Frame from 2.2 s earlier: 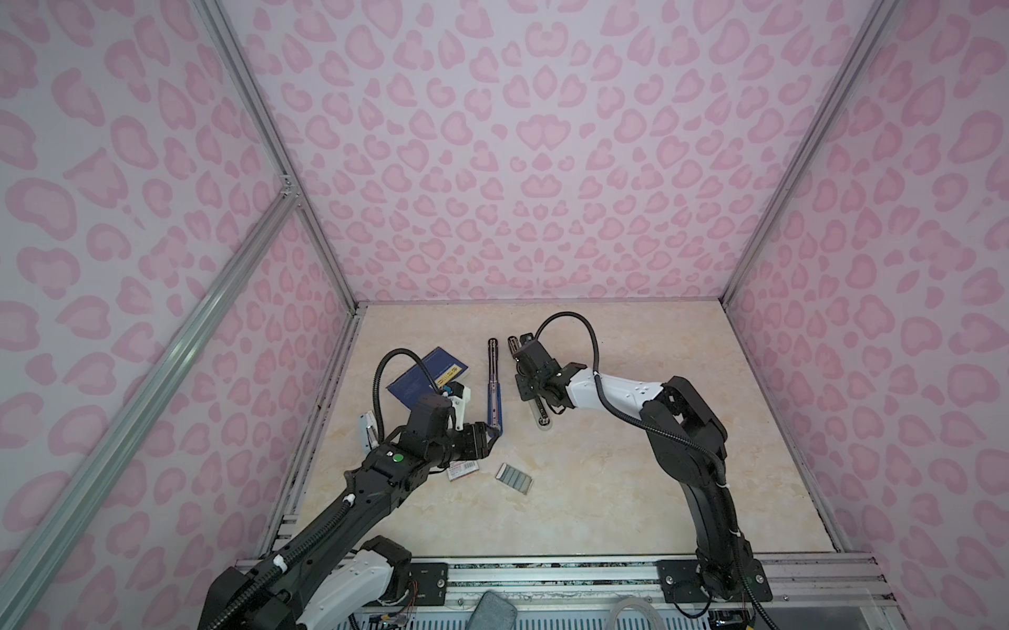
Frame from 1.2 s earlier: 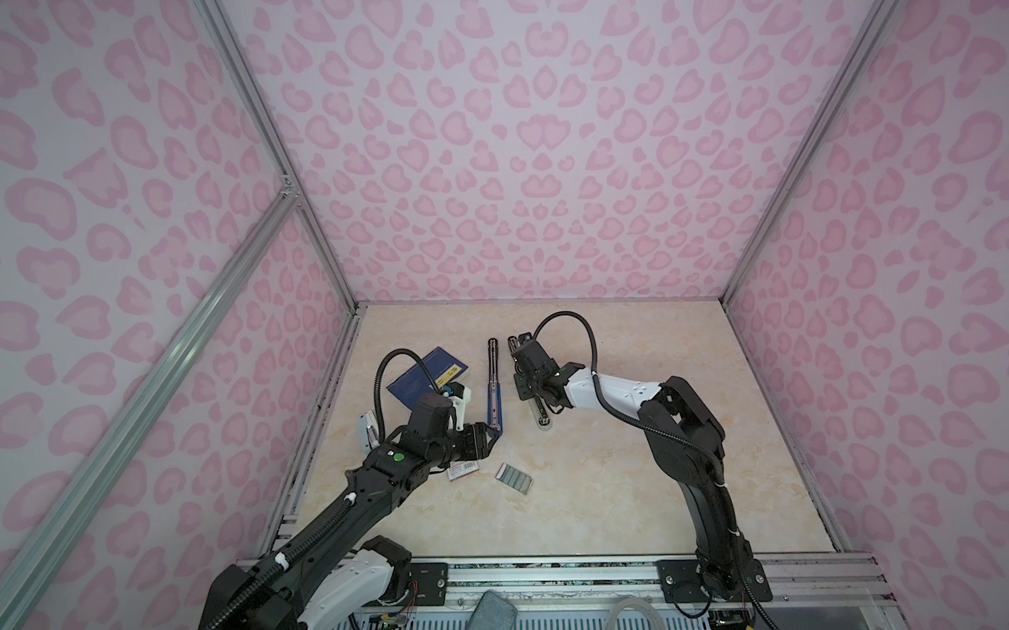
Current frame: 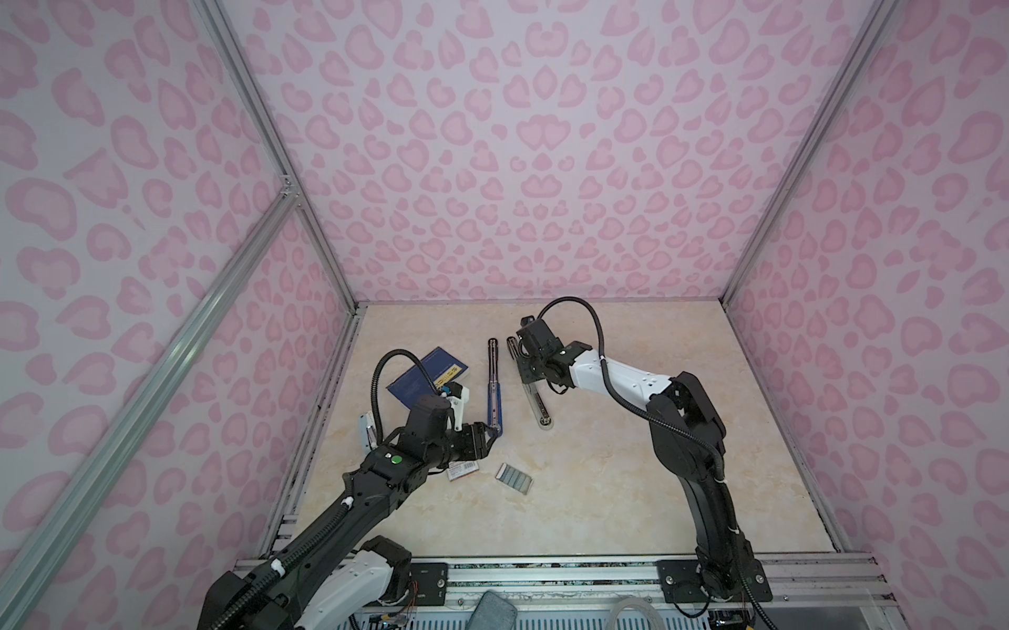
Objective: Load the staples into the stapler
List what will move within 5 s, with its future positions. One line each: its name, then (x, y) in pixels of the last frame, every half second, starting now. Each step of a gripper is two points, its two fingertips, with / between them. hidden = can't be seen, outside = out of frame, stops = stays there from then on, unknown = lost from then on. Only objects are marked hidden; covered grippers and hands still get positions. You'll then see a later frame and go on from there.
robot's left gripper: (477, 435)/(497, 433) (477, 435)/(496, 433) (477, 436)/(496, 434) (477, 436)/(496, 434) (477, 436)/(497, 435) (477, 435)/(496, 434) (477, 436)/(496, 434) (477, 436)/(496, 435) (479, 429)/(502, 425) (510, 389)/(535, 384) (521, 375)/(544, 370)
robot's right gripper: (528, 365)/(532, 364) (529, 372)/(531, 371) (531, 379)/(533, 378) (536, 385)/(538, 384) (536, 389)/(543, 386) (530, 378)/(539, 374) (535, 389)/(543, 384) (542, 403)/(551, 398) (555, 404)/(567, 399) (584, 412)/(607, 409) (594, 416)/(616, 415)

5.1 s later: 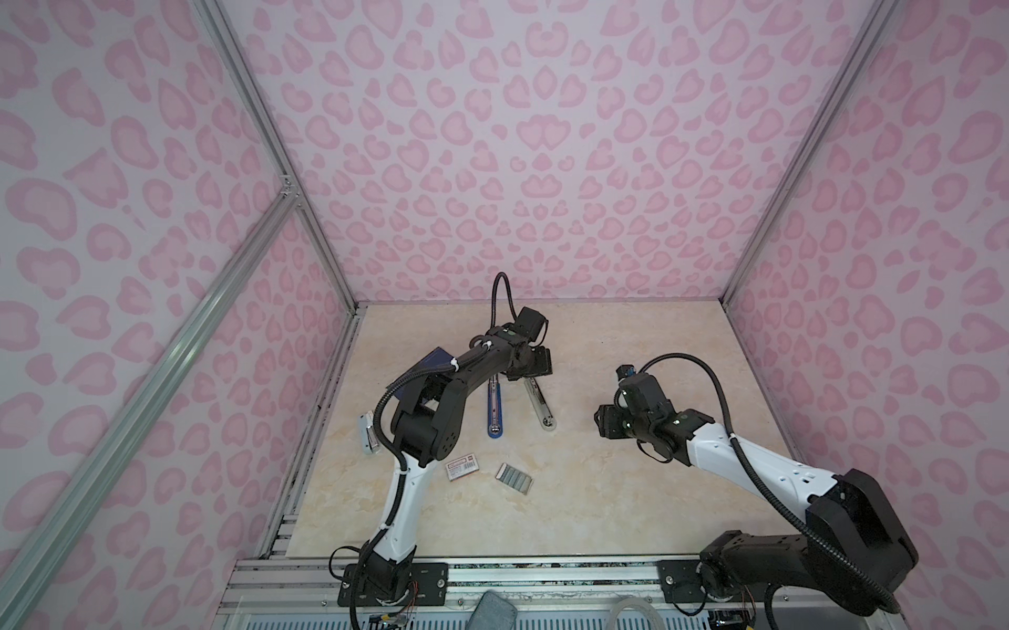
grey stapler: (533, 386) (545, 384) (547, 384) (552, 392) (564, 410) (570, 414) stops
robot's left gripper: (527, 373)/(551, 369) (575, 382)/(598, 384) (534, 363)/(559, 363) (552, 357)/(575, 357) (583, 386)/(603, 390) (578, 374)/(600, 382) (581, 389)/(594, 396) (585, 393)/(592, 397) (590, 392)/(597, 397) (589, 392)/(603, 401) (541, 410)/(557, 419)
robot's right gripper: (597, 417)/(619, 416) (617, 417)/(639, 420) (617, 416)/(639, 420) (616, 417)/(638, 420) (623, 414)/(644, 419) (631, 405)/(651, 412) (624, 394)/(640, 403) (610, 378)/(620, 389) (600, 373)/(606, 384) stops

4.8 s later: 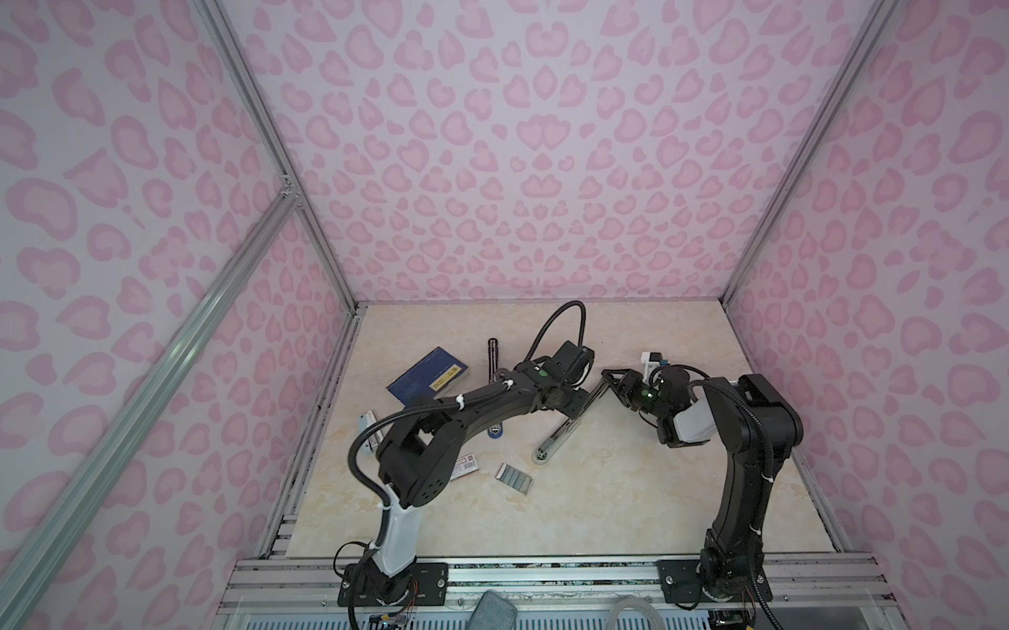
grey stapler: (574, 417) (572, 417) (572, 417) (571, 416) (568, 413) (562, 414) (555, 419) (549, 424) (547, 427) stops
robot's left gripper: (566, 395)/(581, 404) (523, 437)/(540, 445) (533, 453)/(547, 461) (538, 455)/(544, 458) (541, 452)/(545, 455) (541, 448)/(546, 451) (540, 445)/(545, 448) (538, 442)/(542, 445) (537, 440)/(541, 443) stops
robot's right gripper: (603, 372)/(607, 379) (597, 373)/(601, 379) (596, 373)/(600, 380) (596, 373)/(601, 379) (589, 367)/(595, 371) (570, 374)/(579, 373) (560, 389)/(571, 384) (554, 399)/(565, 391) (548, 407)/(559, 398) (546, 412)/(556, 401) (543, 419)/(555, 407)

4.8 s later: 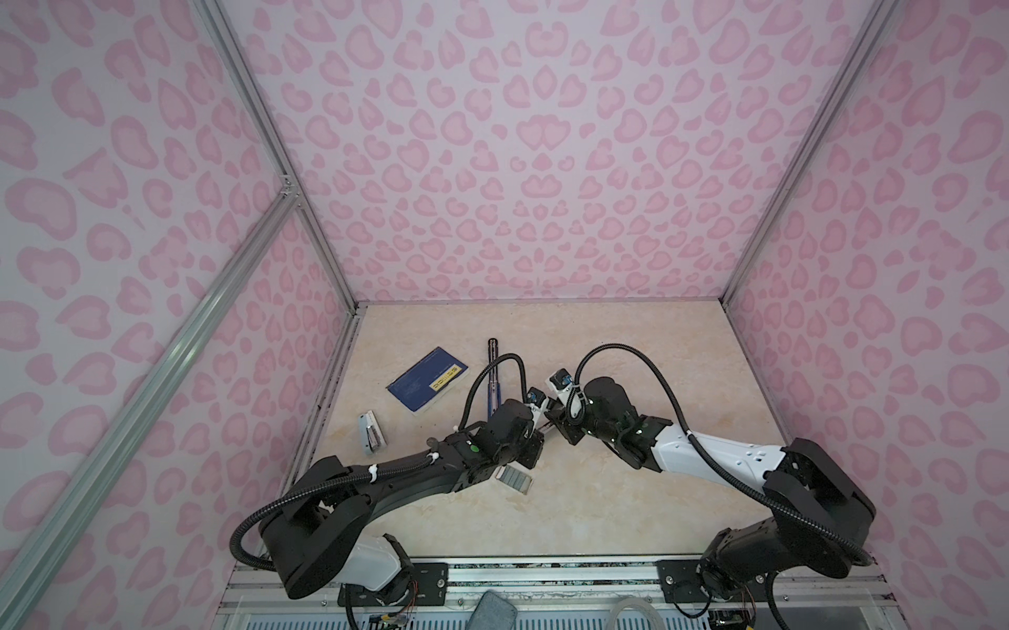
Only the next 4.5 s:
grey stapler: (542, 430) (541, 426) (547, 419) (562, 409) (564, 408) (564, 407) (566, 405) (572, 394) (580, 381) (587, 375)
robot's left gripper: (537, 433)/(542, 435) (537, 431)/(542, 434) (542, 424)/(547, 426) (551, 420)/(558, 423) (540, 417)/(559, 428) (554, 403)/(574, 412) (558, 414)/(567, 419) (561, 412)/(570, 417) (572, 388)/(582, 391) (580, 374)/(596, 378)
robot's right gripper: (544, 415)/(555, 404) (541, 428)/(554, 414) (567, 435)/(581, 424) (586, 427)/(602, 420) (589, 426)/(606, 420) (593, 428)/(609, 423) (595, 428)/(612, 423) (596, 427)/(612, 421) (602, 427)/(620, 423) (608, 425)/(626, 422)

